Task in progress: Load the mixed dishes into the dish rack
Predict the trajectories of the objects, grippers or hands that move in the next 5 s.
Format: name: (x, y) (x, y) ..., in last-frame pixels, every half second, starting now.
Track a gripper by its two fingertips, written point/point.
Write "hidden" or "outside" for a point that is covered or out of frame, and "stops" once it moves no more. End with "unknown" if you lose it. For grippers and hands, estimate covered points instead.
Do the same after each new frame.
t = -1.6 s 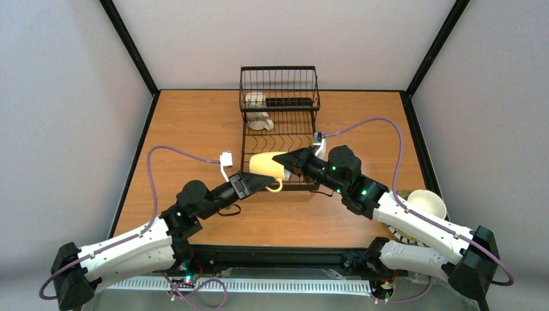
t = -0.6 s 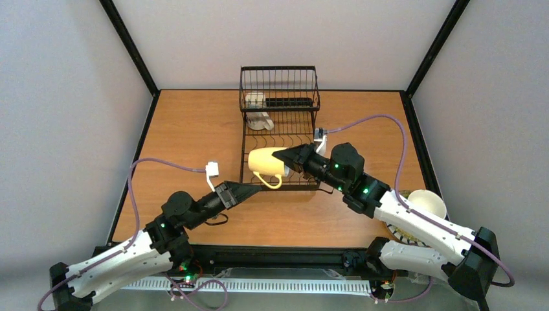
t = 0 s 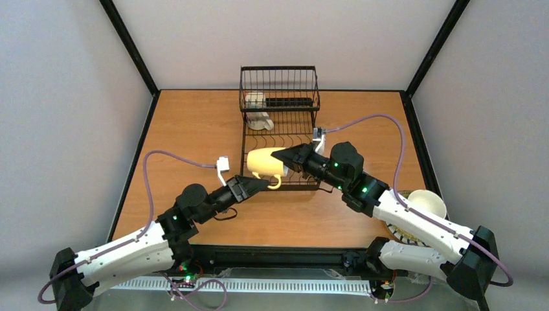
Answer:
left gripper: (270, 181)/(269, 185) (274, 181)/(272, 185) (277, 181)/(275, 185) (280, 182)/(278, 185) (282, 181)/(279, 185) (280, 179)/(278, 182) (280, 178)/(277, 182) (278, 176)/(276, 179) (290, 169)/(288, 174) (301, 163)/(299, 169) (309, 158)/(307, 165)
right gripper: (271, 154)/(274, 159) (273, 155)/(276, 160) (274, 155)/(277, 160) (274, 156)/(278, 161) (274, 156)/(277, 161) (275, 155)/(279, 160) (276, 156)/(279, 161) (280, 161)/(282, 166) (293, 159)/(295, 165) (306, 158)/(307, 165) (316, 156)/(317, 163)

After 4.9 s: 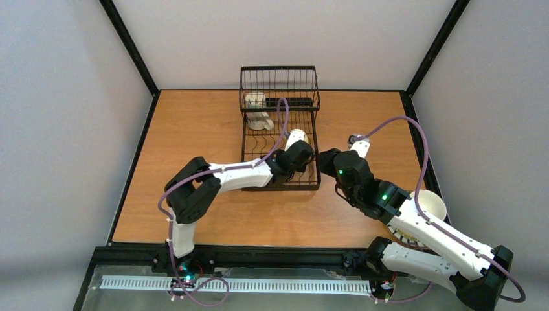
left gripper: (311, 158)/(309, 165) (304, 159)/(302, 166) (297, 159)/(295, 167) (290, 160)/(289, 169) (284, 160)/(282, 170) (277, 161)/(275, 171) (270, 162)/(268, 173) (263, 162)/(262, 174) (257, 163)/(255, 175) (251, 163)/(249, 176) (251, 164)/(249, 176)
right gripper: (317, 156)/(317, 164) (313, 153)/(315, 160) (310, 150)/(312, 156) (306, 147)/(309, 152) (303, 144)/(306, 148) (299, 141)/(303, 145) (296, 138)/(300, 141) (293, 135)/(298, 137) (289, 132)/(295, 133) (286, 129)/(292, 129) (286, 128)/(291, 129)

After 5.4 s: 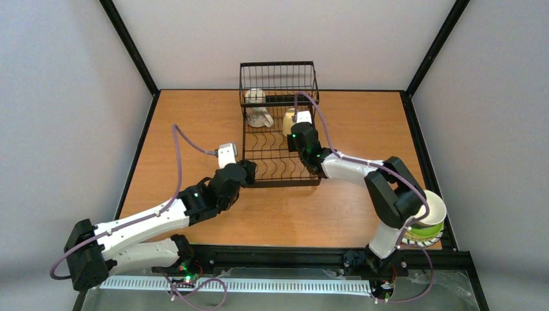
yellow mug: (293, 125) (293, 125) (293, 125) (293, 125) (293, 124) (293, 123) (293, 118) (294, 114) stops
left gripper: (253, 165)/(251, 178) (267, 155)/(271, 167) (277, 149)/(287, 155) (283, 147)/(293, 149) (287, 142)/(295, 142) (290, 136)/(297, 136) (289, 130)/(295, 130) (287, 123)/(294, 124) (285, 120)/(293, 121) (283, 125)/(294, 125) (287, 135)/(299, 137)
right gripper: (290, 137)/(294, 142) (304, 132)/(305, 142) (342, 126)/(346, 132) (344, 123)/(347, 130) (344, 122)/(347, 129) (343, 121)/(346, 128) (341, 119)/(344, 126) (338, 118)/(342, 124) (337, 117)/(341, 123) (338, 119)/(341, 125) (341, 128)/(344, 134)

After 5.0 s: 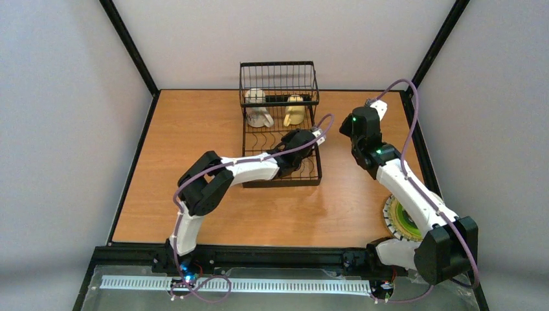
left gripper: (287, 135)/(299, 137) (303, 149)/(311, 157) (286, 163)/(287, 173) (276, 175)/(276, 184) (269, 179)/(267, 187) (267, 180)/(265, 188) (265, 181)/(263, 189) (263, 182)/(262, 190) (263, 182)/(262, 190) (263, 182)/(262, 190) (283, 181)/(281, 189)
right gripper: (341, 128)/(344, 134) (337, 140)/(339, 148) (327, 146)/(328, 154) (315, 148)/(316, 156) (310, 152)/(311, 160) (306, 154)/(308, 161) (303, 155)/(305, 163) (303, 155)/(305, 163) (309, 154)/(310, 161) (314, 152)/(316, 160) (329, 141)/(331, 148)

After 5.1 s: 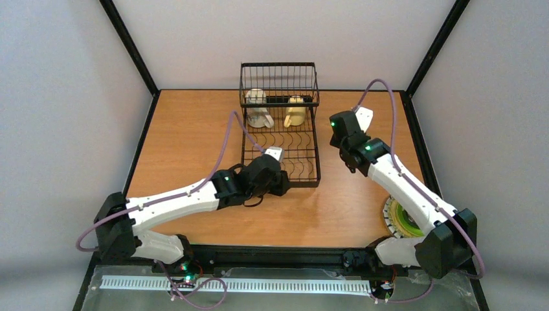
left gripper: (287, 180)/(285, 189) (331, 184)/(326, 191) (366, 191)/(361, 197) (390, 190)/(386, 195) (398, 196)/(395, 200) (393, 210)/(389, 213) (397, 202)/(394, 205) (392, 194)/(388, 198) (347, 187)/(343, 192) (302, 181)/(297, 187) (283, 190)/(278, 195)
right gripper: (332, 138)/(335, 146) (340, 88)/(342, 97) (341, 82)/(344, 91) (347, 92)/(350, 101) (355, 104)/(359, 113) (360, 114)/(365, 122) (364, 120)/(368, 130) (367, 128)/(370, 138) (364, 140)/(368, 149) (361, 151)/(367, 159) (369, 159)/(376, 165)

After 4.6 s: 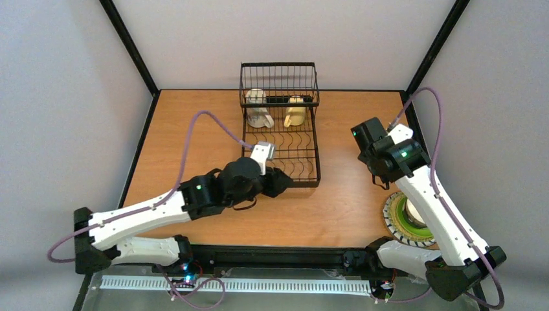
white bowl: (425, 208) (425, 208) (425, 208) (425, 208) (425, 208) (425, 208) (423, 211) (421, 212) (420, 213) (421, 208) (420, 191)
left gripper: (293, 180)/(288, 186) (280, 192)/(276, 198) (274, 202)/(270, 208) (274, 205)/(270, 210) stops
right gripper: (360, 154)/(366, 162) (372, 160)/(378, 166) (392, 166)/(400, 171) (406, 179)/(414, 183) (405, 187)/(413, 191) (401, 193)/(409, 197) (402, 198)/(409, 202) (403, 198)/(410, 203) (405, 197)/(411, 202) (409, 192)/(413, 198) (409, 176)/(413, 181)

